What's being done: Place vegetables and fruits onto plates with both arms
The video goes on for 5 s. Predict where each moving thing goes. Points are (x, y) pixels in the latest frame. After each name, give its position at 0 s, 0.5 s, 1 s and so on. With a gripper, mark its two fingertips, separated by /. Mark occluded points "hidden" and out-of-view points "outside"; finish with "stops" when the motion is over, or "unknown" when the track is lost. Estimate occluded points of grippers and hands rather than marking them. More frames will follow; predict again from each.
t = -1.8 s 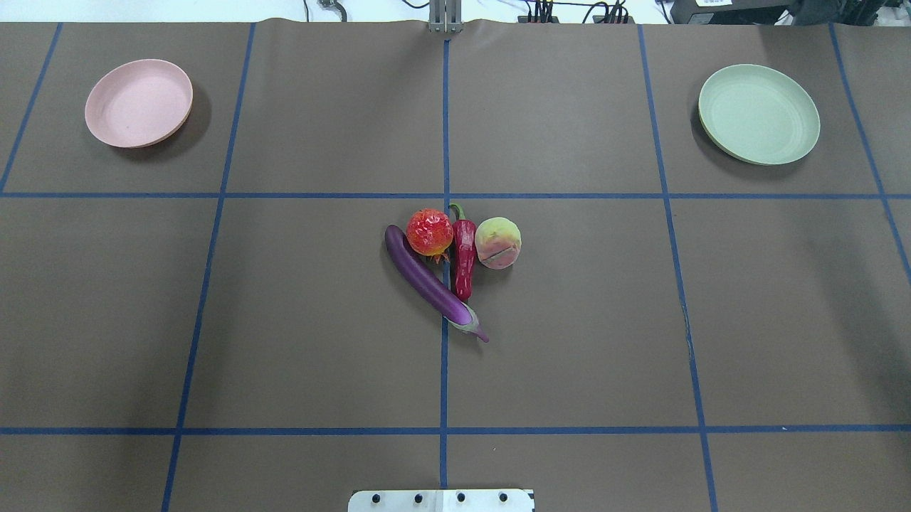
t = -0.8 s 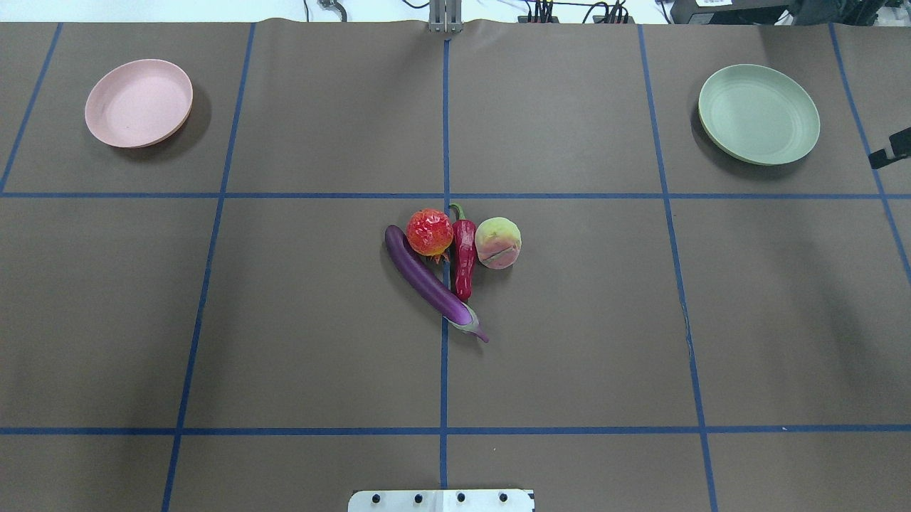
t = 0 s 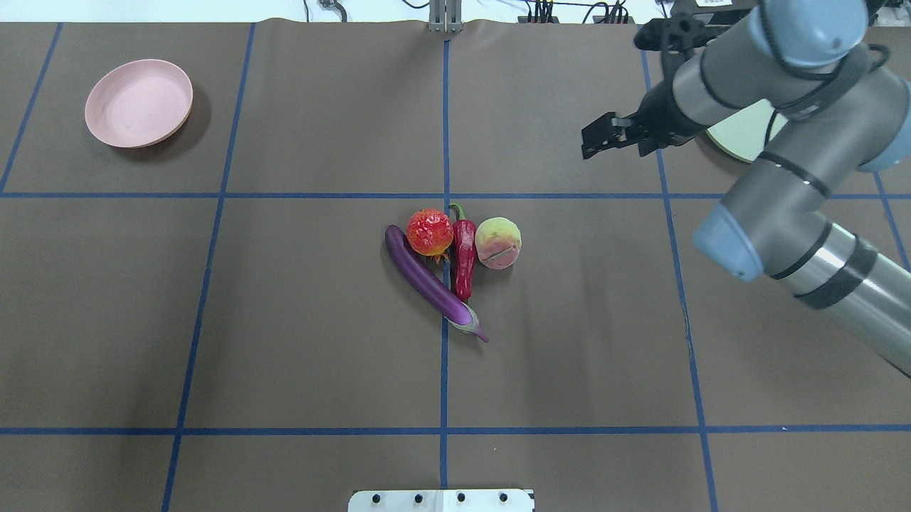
peach: (498, 242) (498, 242) (498, 242) (498, 242) (496, 242) (499, 225) (538, 160) (632, 103) (715, 99) (768, 112) (766, 110)
robot's right gripper: (590, 152)/(642, 150) (498, 198)/(553, 190) (480, 238)/(532, 227) (472, 245)/(523, 234) (473, 246)/(520, 236) (472, 234)/(512, 227) (515, 159)/(555, 150) (611, 98)/(649, 87) (709, 89)/(743, 77) (758, 117)/(789, 105) (731, 90)/(774, 81)

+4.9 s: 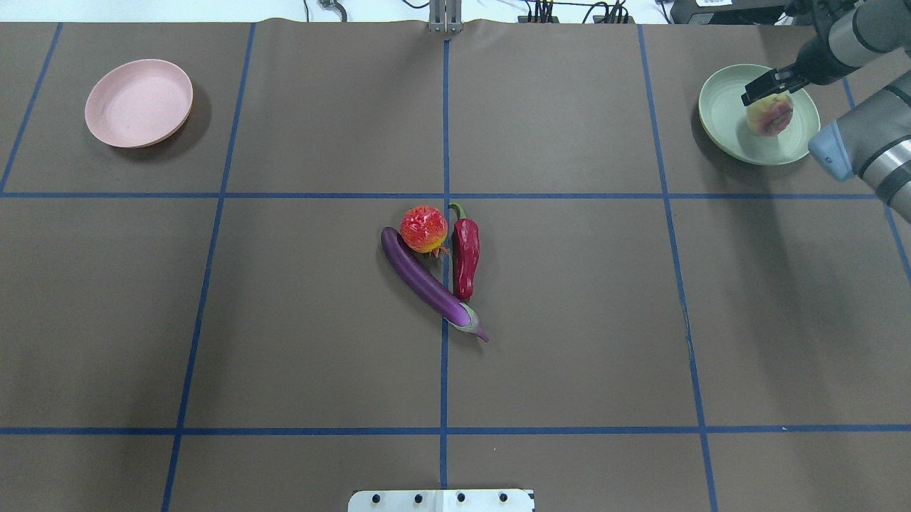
peach: (769, 112) (757, 105) (757, 102) stops
red pomegranate: (423, 229) (423, 229) (423, 229) (423, 229) (423, 229) (423, 229) (431, 205) (445, 166) (506, 110) (644, 88) (728, 100)
robot's right gripper: (746, 104)/(785, 92) (656, 78)/(703, 76) (500, 127)/(551, 127) (418, 181)/(471, 180) (400, 215)/(452, 213) (399, 223)/(450, 220) (398, 224)/(441, 221) (400, 179)/(443, 177) (491, 100)/(532, 94) (633, 80)/(669, 68) (716, 105)/(749, 88)

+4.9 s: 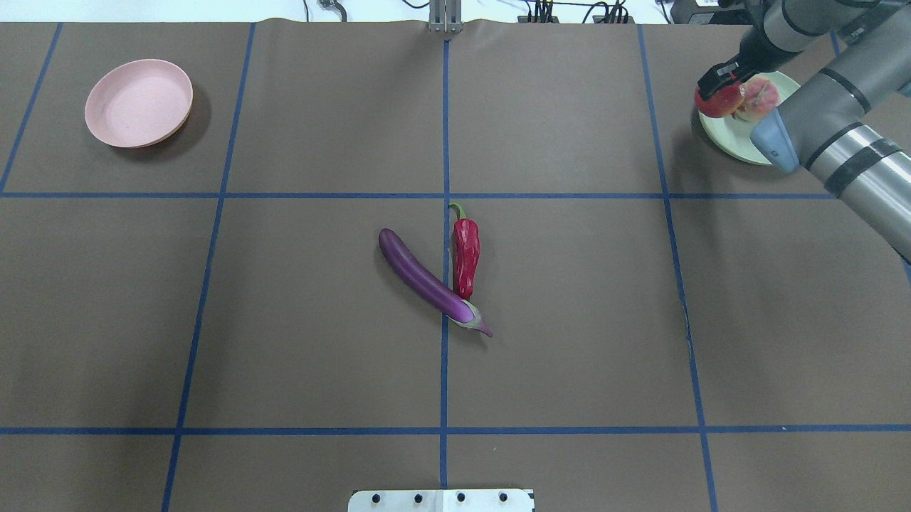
red pomegranate: (720, 95) (747, 111) (756, 125) (759, 138) stops
robot's left gripper: outside outside outside outside outside (5, 96)/(61, 107) (87, 126)/(141, 136) (245, 199)/(299, 193) (338, 236)/(386, 212) (376, 262)/(419, 234) (387, 264)/(407, 253)
robot's right gripper: (700, 96)/(734, 80) (736, 116)/(769, 98) (731, 108)/(773, 89) (755, 78)/(798, 67) (832, 96)/(876, 89) (906, 155)/outside outside stops

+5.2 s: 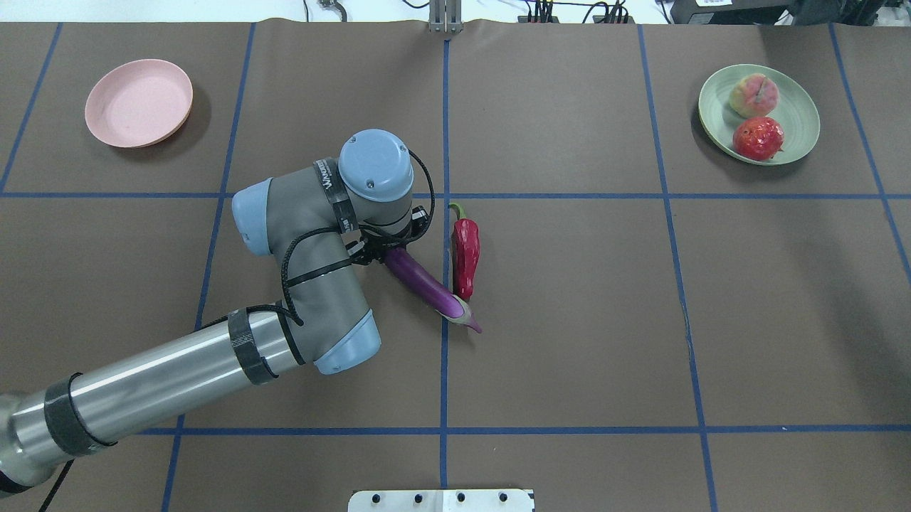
purple eggplant: (420, 279) (309, 213) (198, 147) (124, 101) (128, 97) hidden (125, 105) stops
red chili pepper: (465, 253) (465, 253) (465, 253) (465, 253) (465, 253) (465, 253) (465, 253) (465, 253) (465, 253) (465, 253) (446, 237)
robot's left gripper: (381, 255)/(400, 245) (321, 182)/(345, 178) (194, 94)/(215, 103) (137, 59)/(153, 72) (143, 60)/(160, 76) (146, 47)/(179, 76) (179, 39)/(227, 59) (301, 98)/(353, 93) (419, 188)/(471, 187) (444, 238)/(494, 241) (453, 242)/(484, 244)

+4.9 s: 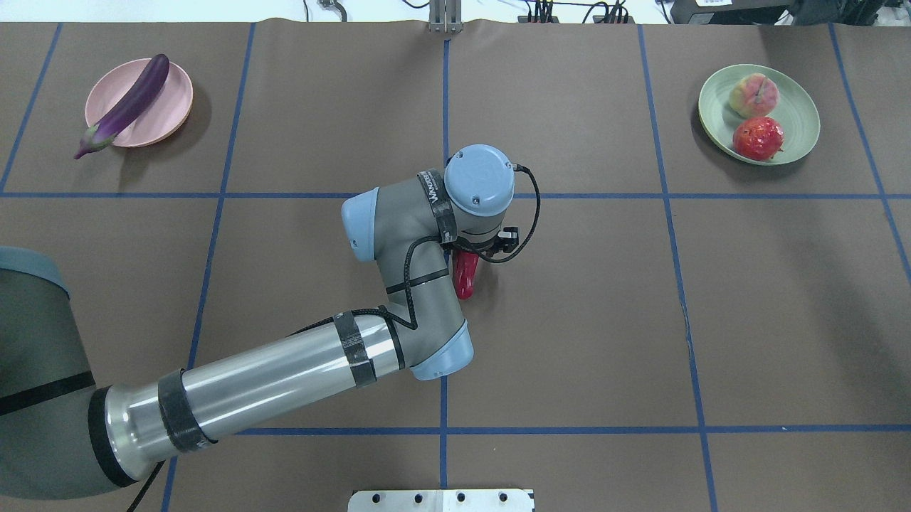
red chili pepper: (465, 253) (397, 194) (328, 135) (282, 95) hidden (125, 84) stops
robot's left gripper: (449, 247)/(490, 250) (452, 213)/(472, 214) (389, 130)/(409, 134) (245, 53)/(262, 64) (137, 47)/(155, 60) (109, 40)/(149, 72) (113, 35)/(157, 68) (42, 21)/(90, 42) outside outside outside

